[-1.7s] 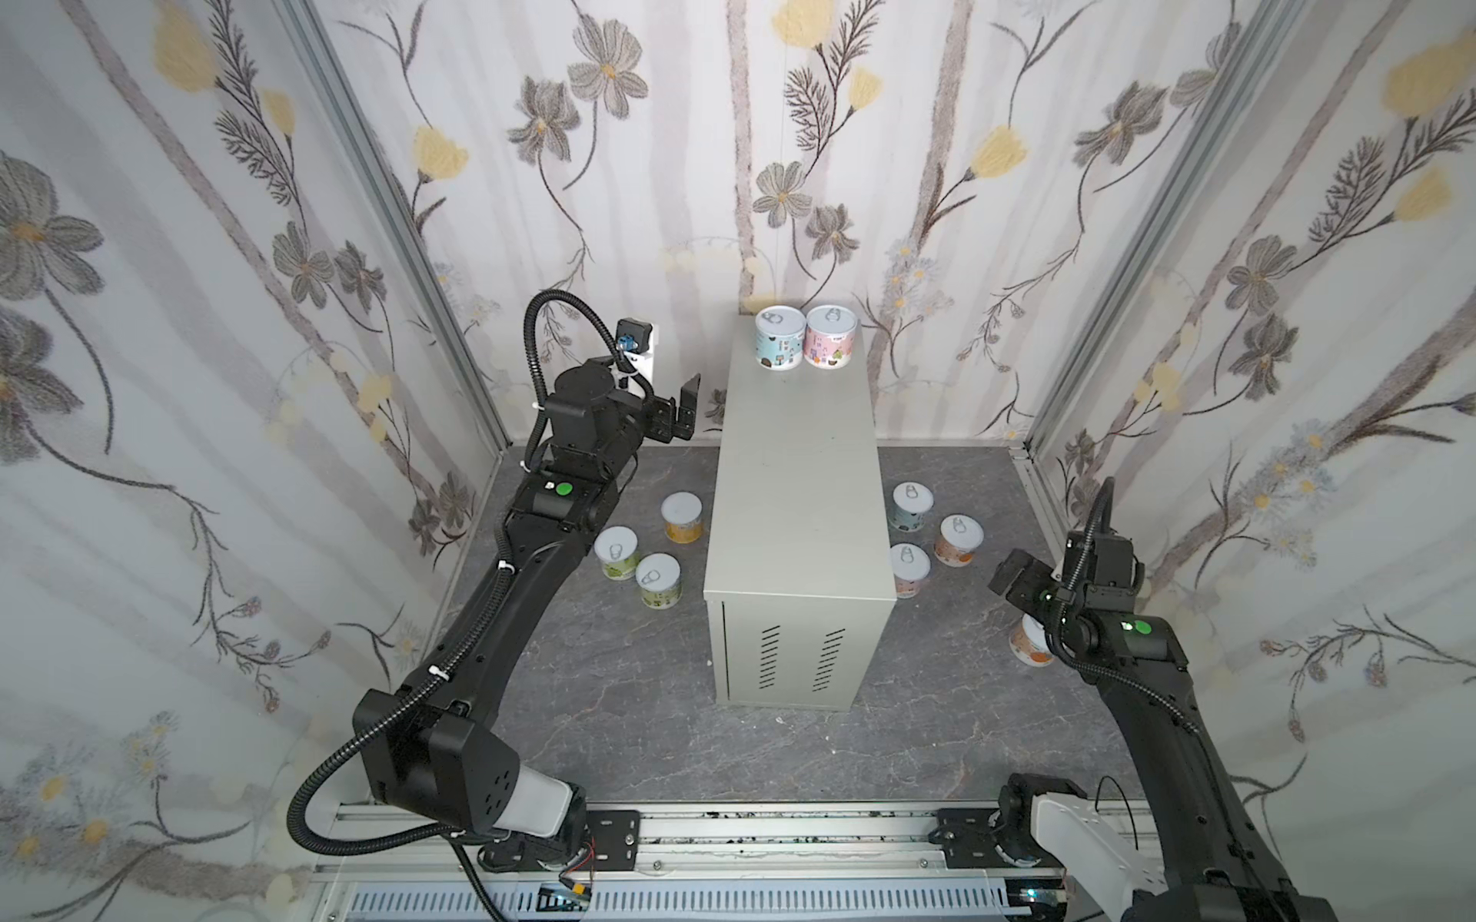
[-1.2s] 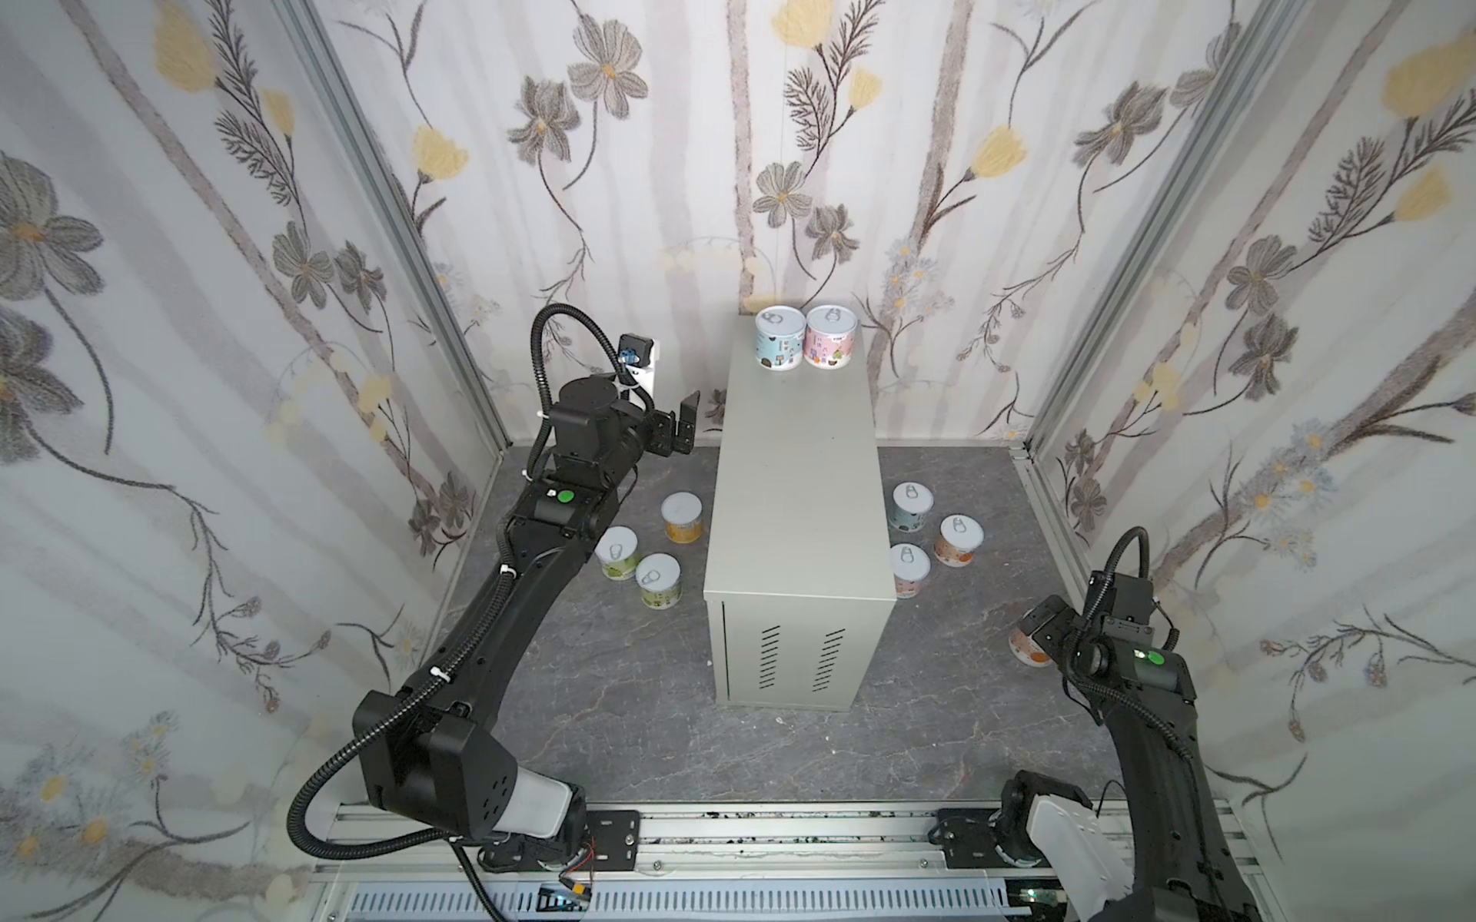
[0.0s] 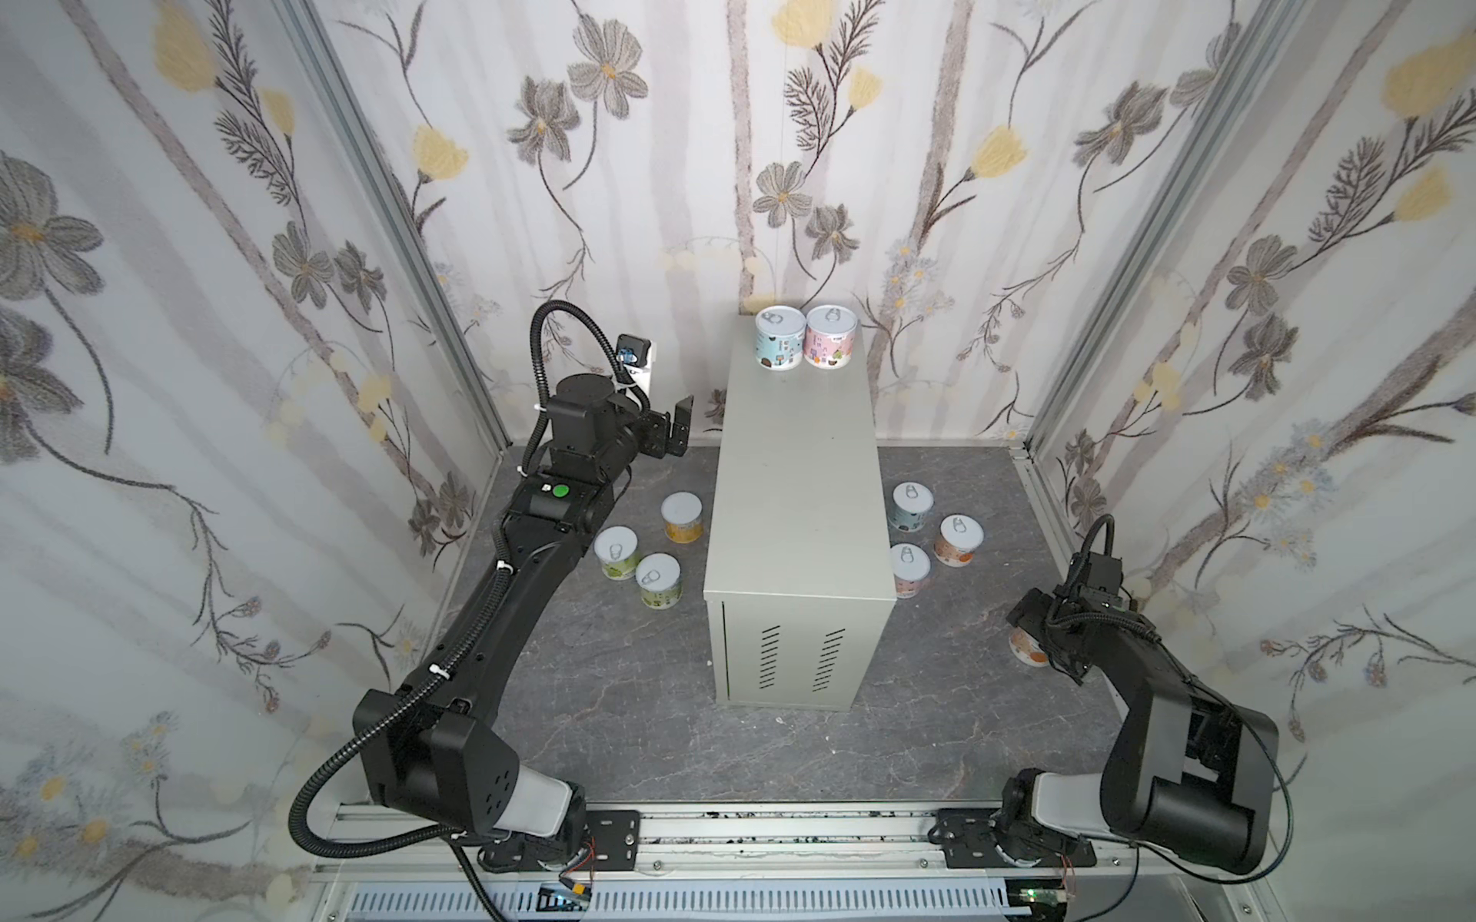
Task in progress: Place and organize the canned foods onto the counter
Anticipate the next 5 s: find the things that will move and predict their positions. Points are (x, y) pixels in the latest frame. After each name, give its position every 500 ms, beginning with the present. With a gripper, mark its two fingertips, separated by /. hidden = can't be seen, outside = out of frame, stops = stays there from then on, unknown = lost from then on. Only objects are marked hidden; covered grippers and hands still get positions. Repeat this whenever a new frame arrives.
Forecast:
orange can: (1031, 641) (1031, 641) (1034, 587) (1022, 516) (941, 452) (863, 451) (836, 449) (829, 449) (824, 449) stops
robot's left gripper: (626, 380)/(690, 400) (627, 379)/(690, 399) (618, 384)/(683, 408) (637, 395)/(698, 430) (676, 394)/(727, 441) (745, 431)/(787, 489) (777, 451)/(817, 515) (789, 450)/(830, 512) (791, 435)/(837, 493) (800, 432)/(844, 485) (801, 441)/(838, 482)
robot's right gripper: (1020, 616)/(1064, 652) (1022, 619)/(1059, 646) (1027, 595)/(1068, 619) (1021, 495)/(1067, 509) (933, 435)/(979, 434) (845, 453)/(888, 444) (819, 450)/(861, 439) (808, 452)/(849, 438) (805, 454)/(845, 440) stops

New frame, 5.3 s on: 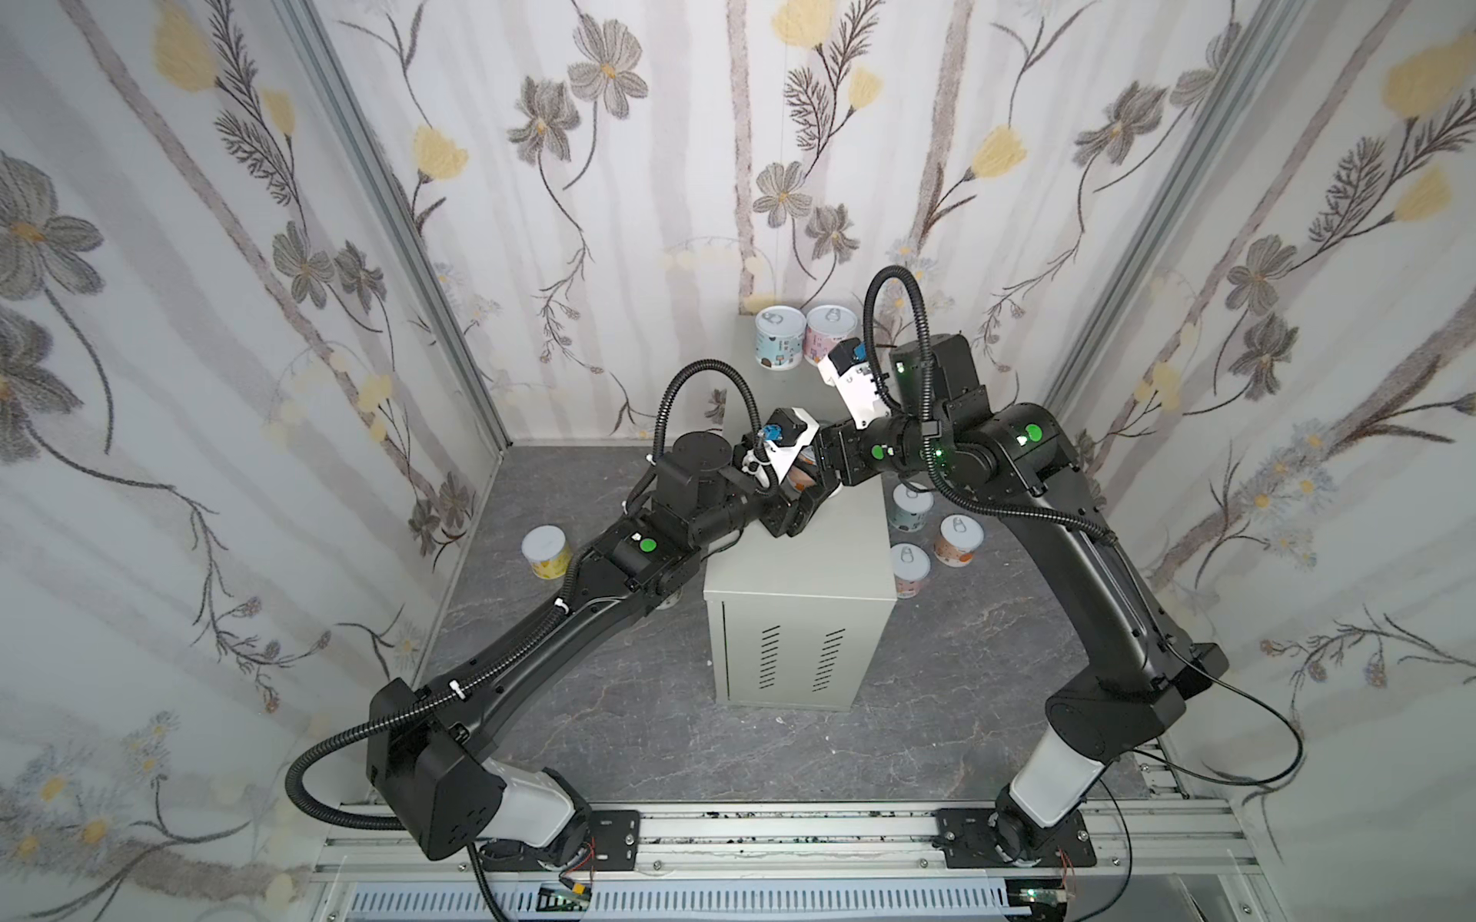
orange can: (814, 452) (822, 458) (829, 455) (830, 441) (831, 423) (832, 405) (833, 387) stops
robot's left gripper: (803, 445)/(839, 483) (790, 445)/(838, 496) (772, 449)/(821, 501) (722, 429)/(778, 477) (704, 425)/(759, 467) (694, 415)/(749, 454) (691, 405)/(745, 443) stops
robot's right gripper: (791, 456)/(833, 438) (796, 455)/(838, 435) (797, 462)/(842, 440) (799, 458)/(844, 438) (803, 430)/(848, 414) (804, 410)/(849, 396) (803, 395)/(848, 382) (803, 388)/(849, 376) (794, 391)/(848, 375) (810, 414)/(865, 395) (812, 418)/(867, 396)

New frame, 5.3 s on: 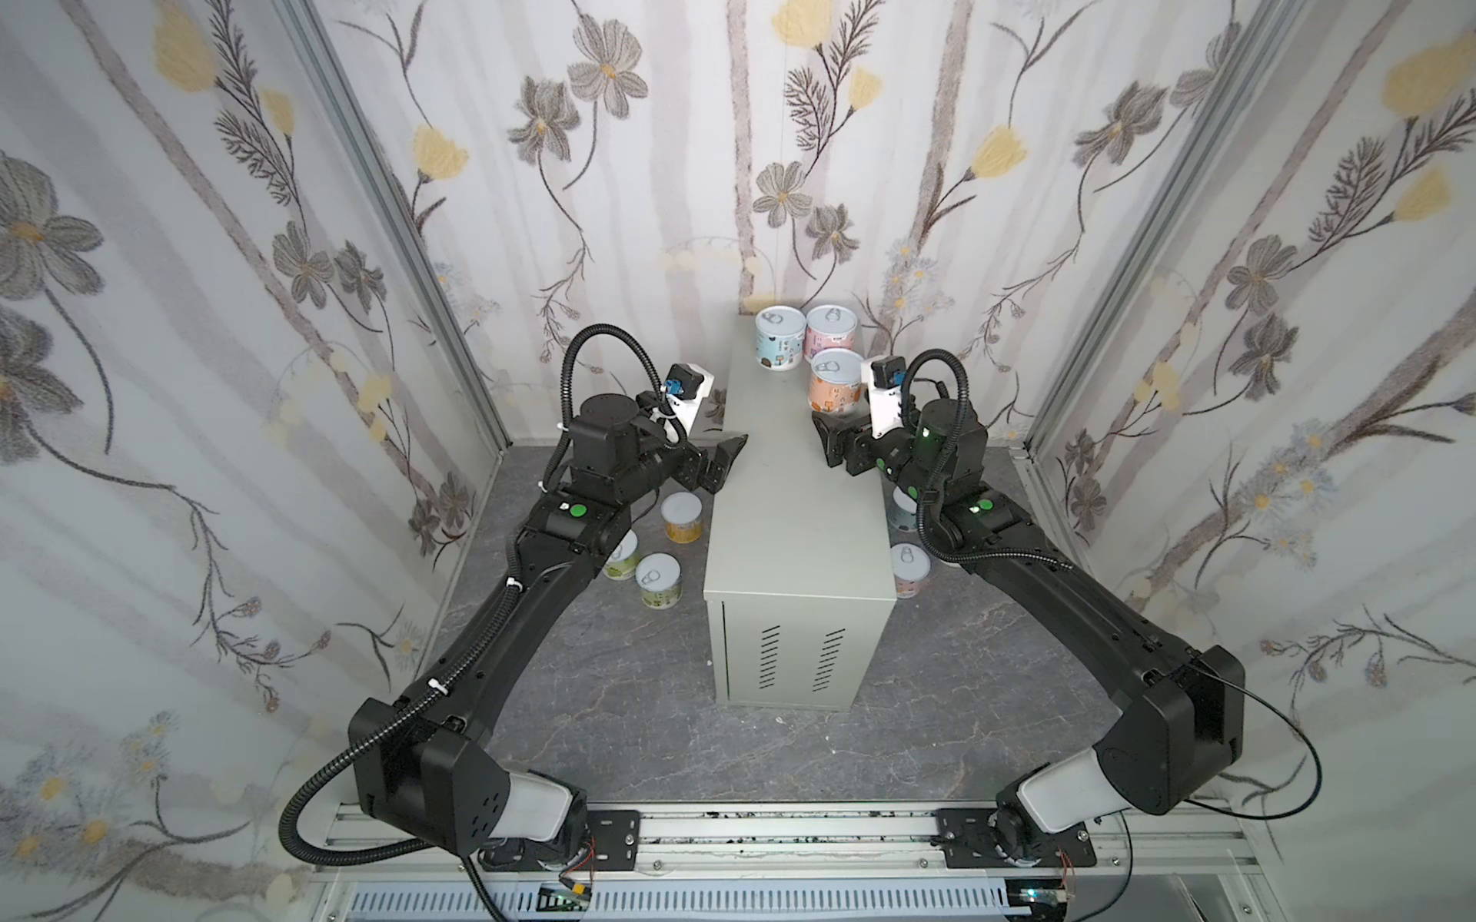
robot's left gripper: (690, 400)/(744, 438) (691, 400)/(745, 437) (692, 398)/(746, 435) (693, 396)/(746, 433) (693, 396)/(747, 433) (693, 396)/(747, 433) (694, 396)/(747, 433) (694, 396)/(747, 433) (666, 404)/(723, 435) (616, 468)/(678, 475) (608, 550)/(665, 538)
robot's right gripper: (814, 414)/(864, 394) (815, 404)/(861, 386) (812, 397)/(857, 380) (815, 394)/(858, 378) (820, 391)/(862, 376) (820, 387)/(862, 373) (817, 386)/(859, 372) (817, 386)/(860, 372) (811, 393)/(867, 373) (832, 406)/(892, 384) (884, 416)/(948, 393)

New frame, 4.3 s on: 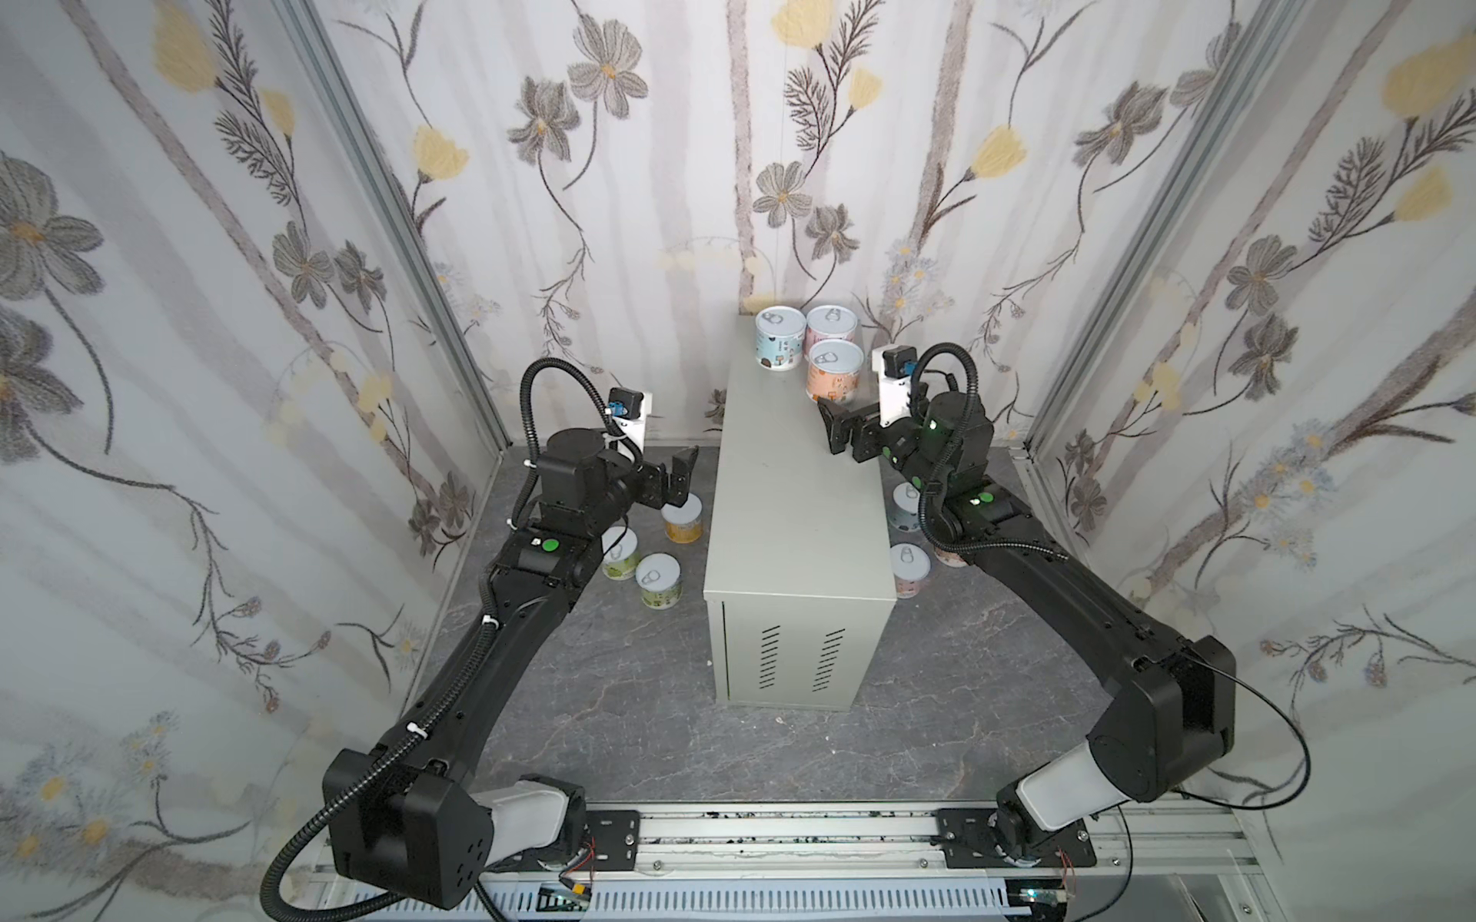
green can: (657, 581) (657, 581) (657, 581) hidden hidden hidden hidden hidden hidden (655, 535) (641, 493)
robot's left gripper: (636, 432)/(696, 450) (603, 521)/(663, 516) (617, 573)/(671, 557) (629, 592)/(683, 577) (635, 582)/(688, 573) (639, 587)/(685, 583) (636, 589)/(683, 585) (637, 584)/(680, 580) (641, 580)/(680, 576) (632, 561)/(673, 558) (614, 496)/(661, 496)
robot's right gripper: (821, 400)/(878, 379) (865, 411)/(929, 388) (889, 428)/(952, 404) (879, 438)/(939, 416) (877, 444)/(937, 424) (882, 447)/(942, 428) (884, 451)/(944, 432) (883, 449)/(942, 431) (883, 449)/(942, 431) (885, 442)/(945, 423) (880, 434)/(939, 410)

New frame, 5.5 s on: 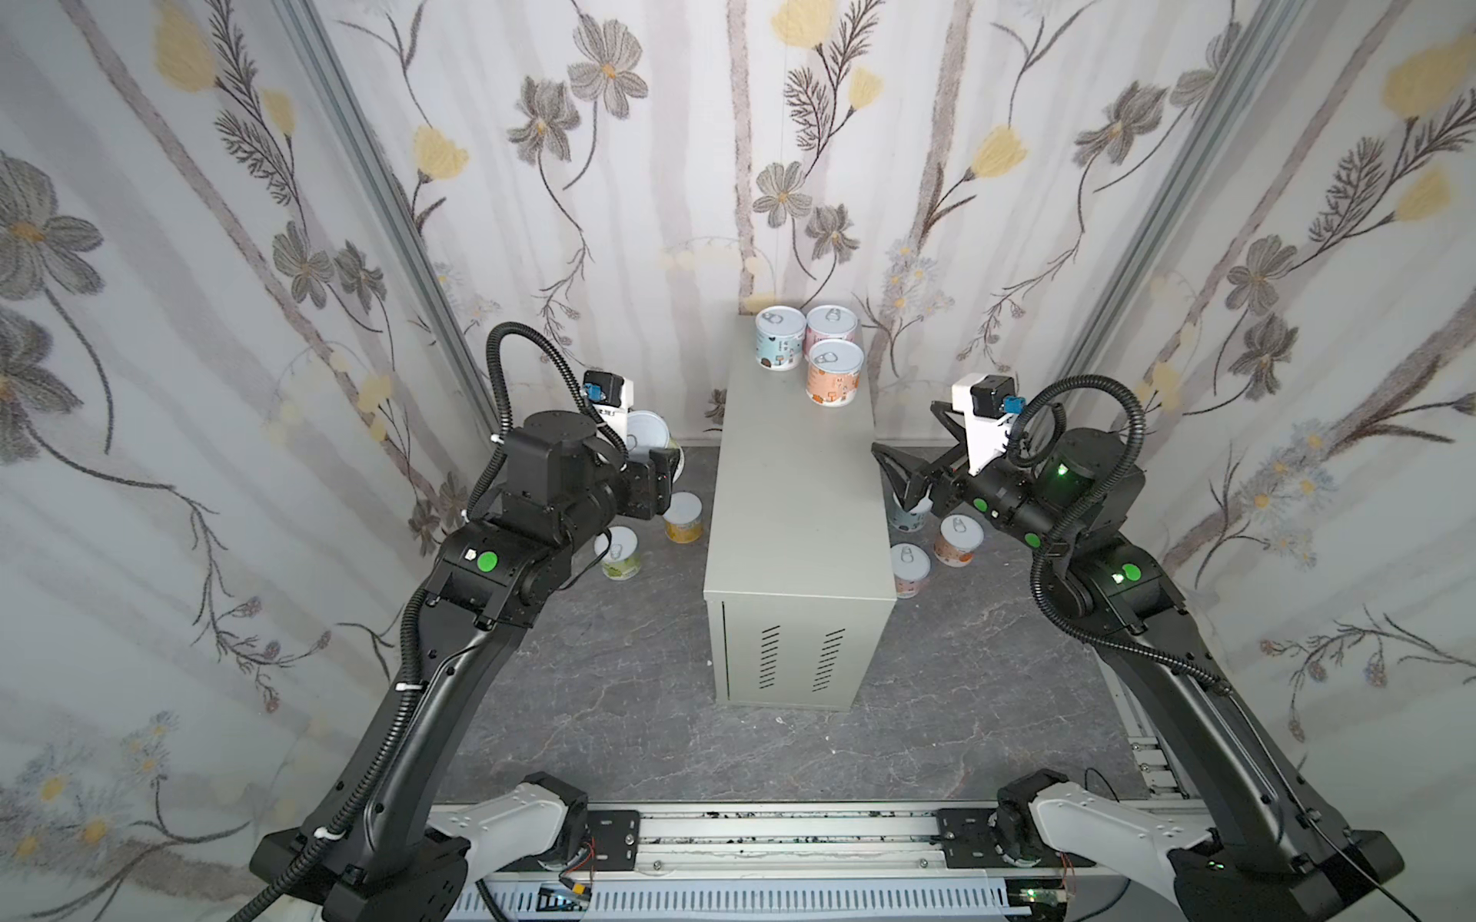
green can: (648, 449) (671, 463) (703, 471) (730, 458) (759, 435) (776, 403) (768, 383) stops
robot's left gripper: (626, 447)/(678, 456) (652, 455)/(700, 471) (686, 466)/(729, 484) (712, 454)/(755, 474) (740, 429)/(782, 450) (753, 398)/(795, 416) (749, 378)/(790, 394) (748, 376)/(791, 393) (739, 390)/(788, 412) (721, 410)/(762, 432) (705, 401)/(739, 421)
robot's right gripper: (873, 447)/(930, 408) (861, 471)/(912, 420) (845, 494)/(891, 436) (848, 521)/(890, 458) (851, 531)/(896, 472) (865, 500)/(921, 455) (878, 464)/(937, 427) (872, 461)/(927, 424) (865, 458)/(917, 419) (852, 439)/(900, 404) (839, 421)/(884, 392)

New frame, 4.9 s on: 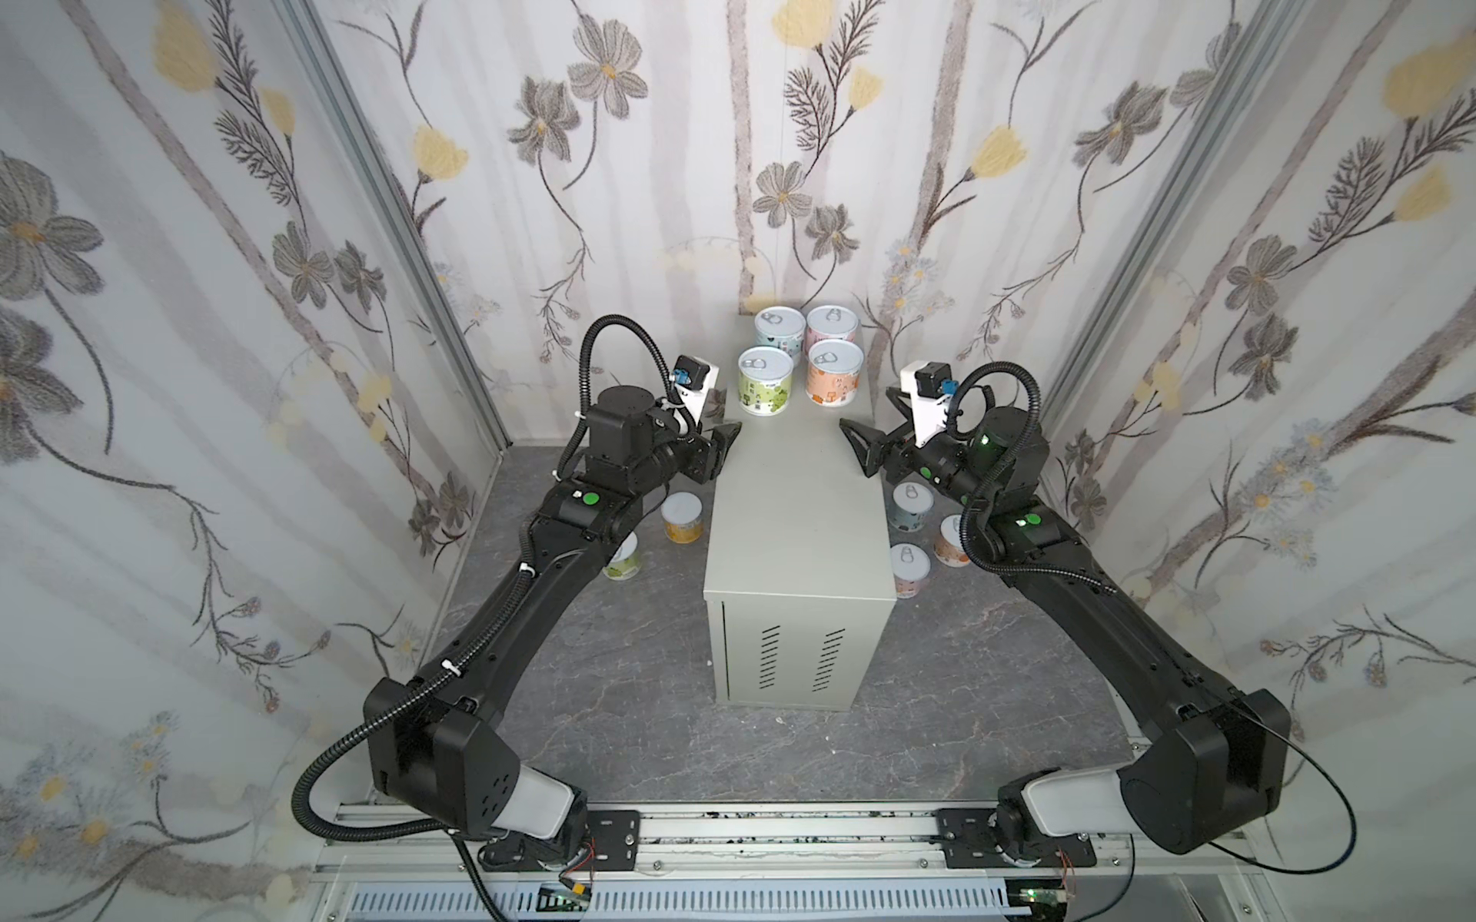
robot's left gripper: (704, 406)/(739, 426) (720, 388)/(751, 410) (737, 378)/(763, 400) (744, 370)/(769, 391) (749, 367)/(773, 387) stops
robot's right gripper: (842, 422)/(886, 392) (829, 402)/(876, 374) (824, 397)/(868, 370) (823, 396)/(865, 371) (824, 393)/(865, 369) stops

